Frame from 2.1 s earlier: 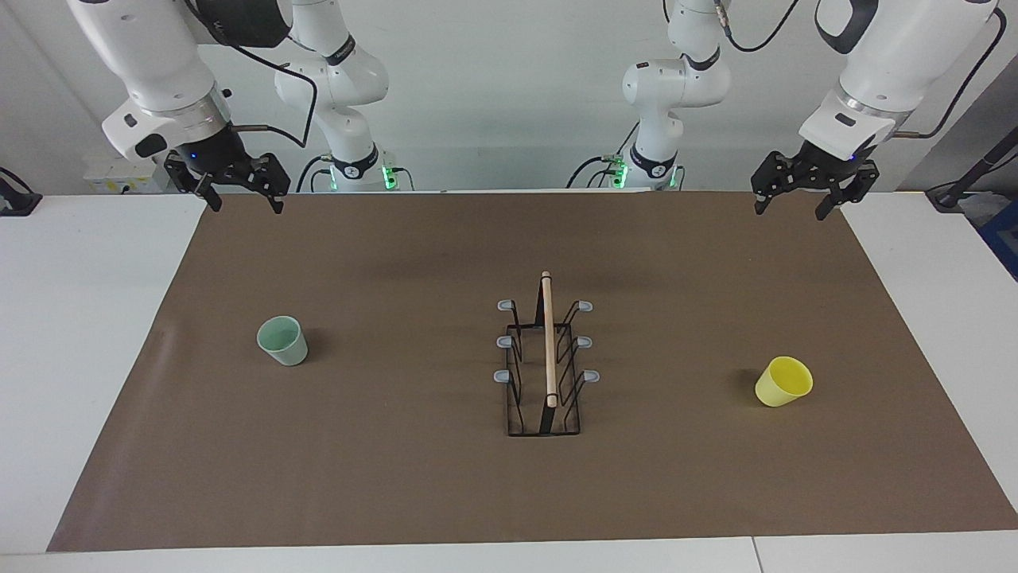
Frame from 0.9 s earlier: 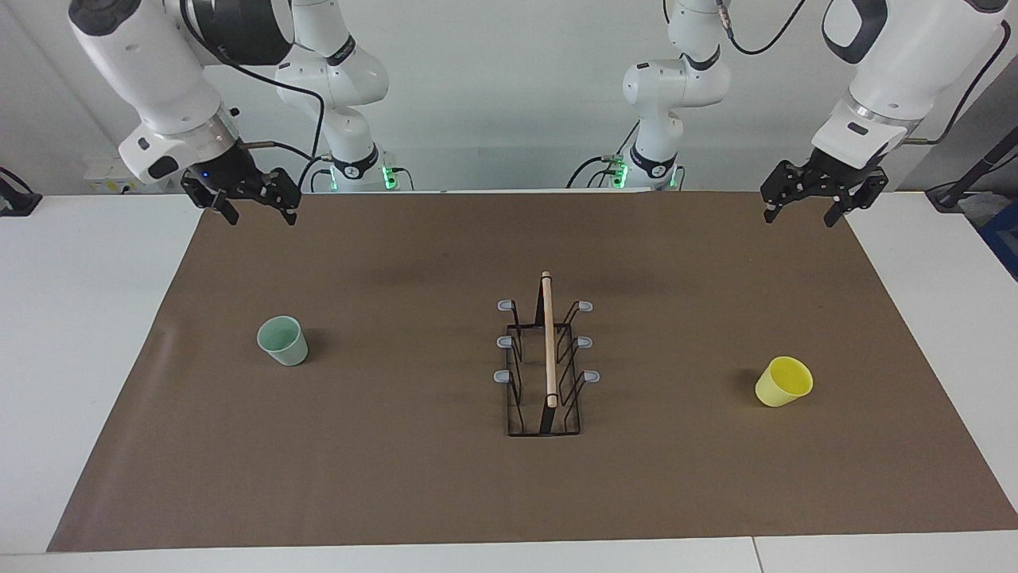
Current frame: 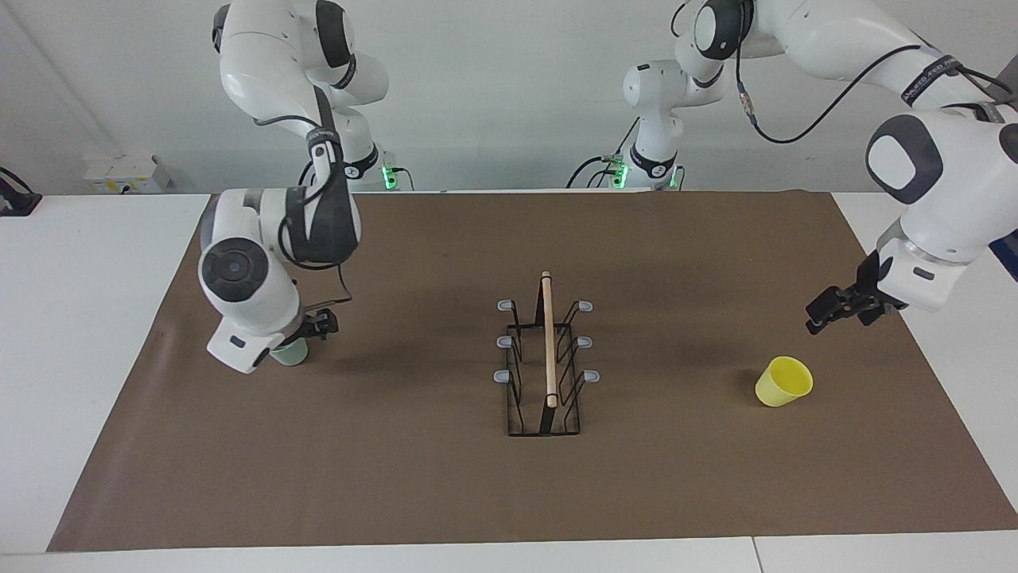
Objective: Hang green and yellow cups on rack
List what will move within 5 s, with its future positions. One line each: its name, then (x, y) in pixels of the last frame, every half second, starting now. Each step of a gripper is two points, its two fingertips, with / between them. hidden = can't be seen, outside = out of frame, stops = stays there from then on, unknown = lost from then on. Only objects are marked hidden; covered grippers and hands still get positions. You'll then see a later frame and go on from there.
green cup: (282, 341) (282, 341) (282, 341) (282, 341) (282, 339) (278, 345) (282, 341) (297, 314) (340, 297) (384, 290) (424, 283)
yellow cup: (783, 382) (783, 382) (783, 382) (783, 382) (783, 382) (783, 382) (779, 381) (758, 373) (752, 349) (745, 315) (685, 305)
robot's left gripper: (815, 329)/(864, 321) (834, 400)/(860, 371) (858, 424)/(843, 381) (833, 425)/(809, 385) (821, 413)/(794, 372) (802, 408)/(773, 368) (794, 408)/(765, 369) (761, 402)/(740, 368) (765, 377)/(753, 353) (762, 335)/(762, 313) (688, 331)/(701, 309)
robot's right gripper: (268, 346)/(320, 336) (298, 365)/(332, 334) (304, 364)/(315, 324) (296, 363)/(304, 324) (288, 367)/(293, 330) (283, 365)/(286, 339) (285, 364)/(293, 338) (295, 334)/(317, 311) (323, 307)/(349, 284) (377, 305)/(403, 279) (414, 304)/(437, 273)

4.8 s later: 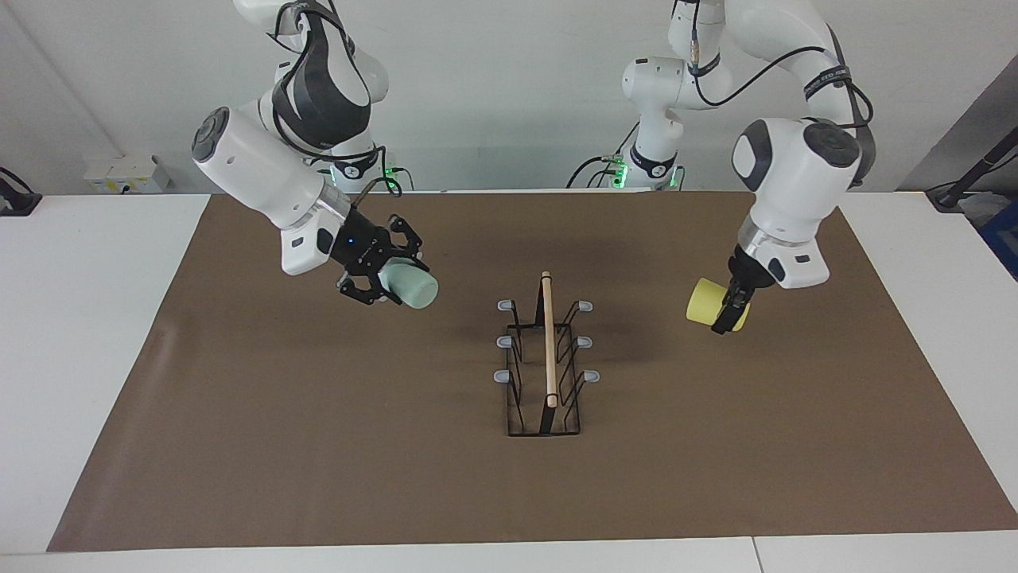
green cup: (409, 285) (442, 281) (464, 276) (484, 277) (495, 291) (504, 295) (508, 305) (507, 313) stops
yellow cup: (716, 306) (652, 304) (620, 297) (591, 300) (576, 321) stops
robot's left gripper: (720, 331)/(728, 309) (653, 328)/(666, 305) (595, 311)/(615, 292) (595, 315)/(614, 297) (589, 315)/(617, 290) (613, 318)/(648, 292) (673, 328)/(712, 301) (719, 324)/(760, 299) (769, 306)/(814, 290) (791, 263)/(843, 262) (752, 227)/(807, 233)
robot's right gripper: (400, 301)/(424, 272) (437, 300)/(458, 268) (452, 295)/(470, 260) (481, 297)/(500, 263) (489, 308)/(509, 276) (493, 313)/(513, 282) (505, 315)/(523, 285) (503, 329)/(521, 300) (495, 332)/(520, 293) (469, 323)/(499, 286) (390, 345)/(420, 312)

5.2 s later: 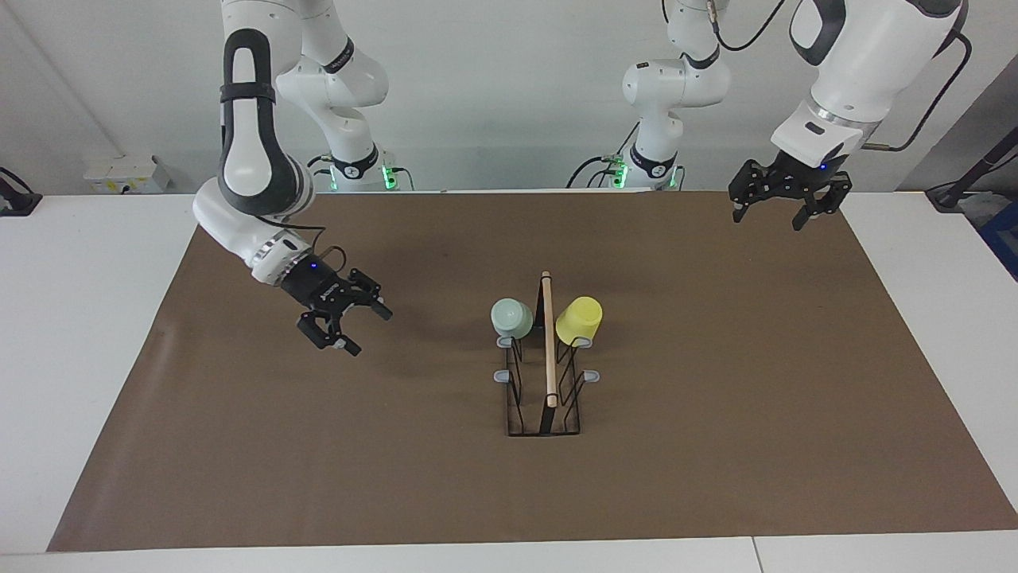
robot's right gripper: (363, 351)/(391, 319) (283, 373)/(309, 340) (245, 385)/(276, 349) (262, 384)/(299, 350) (263, 353)/(315, 331) (245, 291)/(303, 286) (210, 227)/(269, 227) (212, 216)/(269, 217) (226, 202)/(282, 203) (222, 202)/(279, 204) unknown

